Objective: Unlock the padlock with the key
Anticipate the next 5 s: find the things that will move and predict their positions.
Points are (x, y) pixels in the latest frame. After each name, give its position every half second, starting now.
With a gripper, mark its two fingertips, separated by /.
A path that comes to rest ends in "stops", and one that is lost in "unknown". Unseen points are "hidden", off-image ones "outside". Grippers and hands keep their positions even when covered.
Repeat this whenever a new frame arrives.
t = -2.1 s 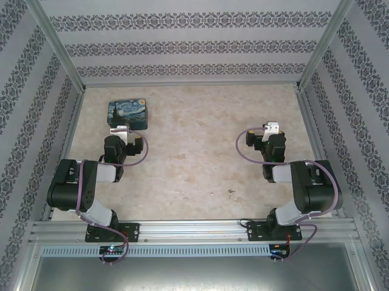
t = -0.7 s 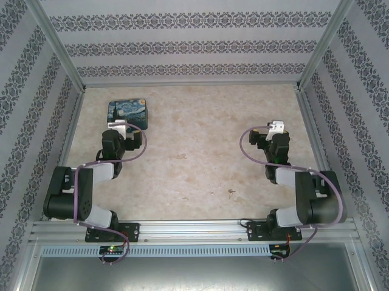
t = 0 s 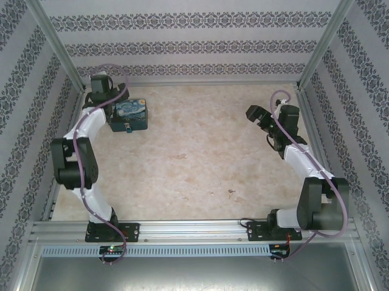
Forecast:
Starry Night tin box: (128, 115) (141, 125) (155, 135) (168, 146) (177, 159) (179, 159) (186, 154) (192, 149) stops
small blue padlock: (128, 129) (140, 138) (152, 148) (164, 160) (176, 176) (177, 175) (185, 170) (191, 165) stops
robot's left gripper: (102, 96)/(121, 90) (105, 99)/(123, 92) (120, 108)/(136, 102) (156, 137)/(173, 131) (151, 139)/(168, 131) (157, 155)/(174, 148) (166, 154)/(184, 148) (172, 148)/(189, 142) (162, 138)/(180, 132) (164, 145)/(182, 139) (169, 148)/(186, 142)
robot's right gripper: (250, 109)/(264, 119) (238, 123)/(249, 133) (235, 124)/(246, 134) (222, 132)/(234, 140) (203, 148)/(214, 154) (197, 159)/(206, 162) (201, 149)/(207, 152) (205, 142)/(216, 149) (218, 144)/(229, 152) (232, 177)/(242, 183) (228, 191)/(237, 195)

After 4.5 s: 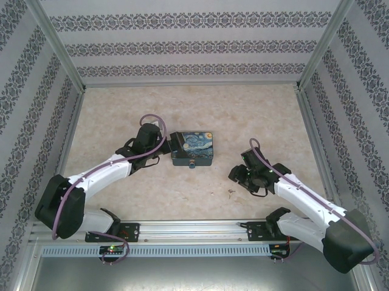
small keys on a ring: (231, 193) (231, 193) (231, 193) (231, 193) (228, 188) (222, 177) (210, 143) (204, 132) (201, 129) stops
robot's left gripper: (164, 145)/(181, 139) (169, 148)/(186, 142) (171, 149)/(188, 143) (173, 149)/(189, 143) (173, 149)/(189, 143) (164, 147)/(181, 141) (180, 143)/(191, 133) (191, 134)/(194, 127) (195, 130)/(197, 126) (196, 129)/(197, 126) (196, 127)/(197, 125)
robot's right gripper: (232, 177)/(242, 183) (228, 191)/(237, 195) (227, 189)/(236, 194) (228, 190)/(235, 193) (231, 191)/(232, 191) (227, 177)/(227, 177) (212, 141)/(213, 141) (205, 127)/(205, 128) stops

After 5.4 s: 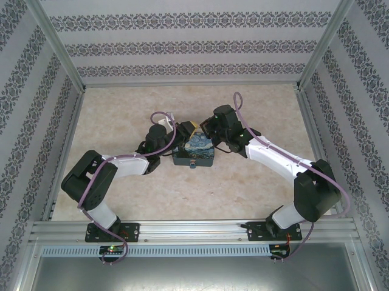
robot's left gripper: (196, 127)/(197, 125) (196, 126)/(196, 126) (199, 127)/(199, 127) (198, 119)/(199, 119) (200, 122)/(200, 122) stops
robot's right gripper: (202, 126)/(202, 127) (202, 125)/(203, 127) (214, 112)/(227, 126) (223, 118)/(236, 125) (213, 125)/(217, 126) (207, 124)/(209, 125) (204, 123)/(206, 124) stops

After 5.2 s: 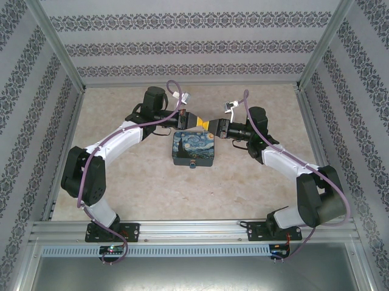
robot's left gripper: (202, 123)/(202, 123) (202, 123)/(202, 123) (201, 122)/(203, 122) (195, 122)/(200, 120) (199, 122)/(202, 121) (202, 124)/(204, 123) (205, 123)/(205, 123) (206, 117)/(206, 117) stops

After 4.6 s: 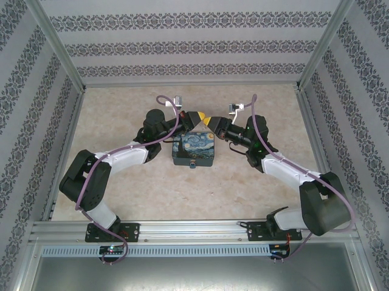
small keys on a ring: (204, 122) (202, 122) (202, 125) (203, 126) (203, 126) (203, 127) (208, 126) (204, 135) (201, 140) stops
robot's left gripper: (204, 116)/(204, 116) (204, 115)/(204, 115) (204, 115)/(204, 115) (204, 115)/(204, 115) (203, 118)/(203, 118) (202, 120)/(202, 120) (191, 126)/(198, 122) (181, 165)/(195, 165) (184, 173)/(197, 175) (190, 165)/(202, 168) (188, 161)/(200, 165)
robot's right gripper: (204, 121)/(205, 122) (203, 120)/(204, 122) (203, 123)/(204, 124) (204, 123)/(204, 123) (205, 124)/(205, 125) (206, 125)/(206, 125) (211, 126)/(211, 127) (207, 135)/(207, 135) (204, 140)/(204, 140) stops

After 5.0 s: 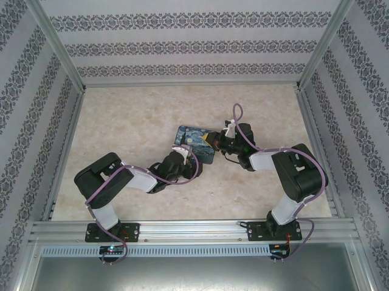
robot's left gripper: (188, 161)/(201, 165) (197, 161)/(209, 164) (200, 159)/(210, 160) (198, 158)/(206, 155) (197, 158)/(205, 154) (196, 159)/(203, 156) (197, 160)/(204, 157) (187, 153)/(196, 150) (187, 154)/(198, 155) (189, 157)/(199, 159) (192, 155)/(203, 157)

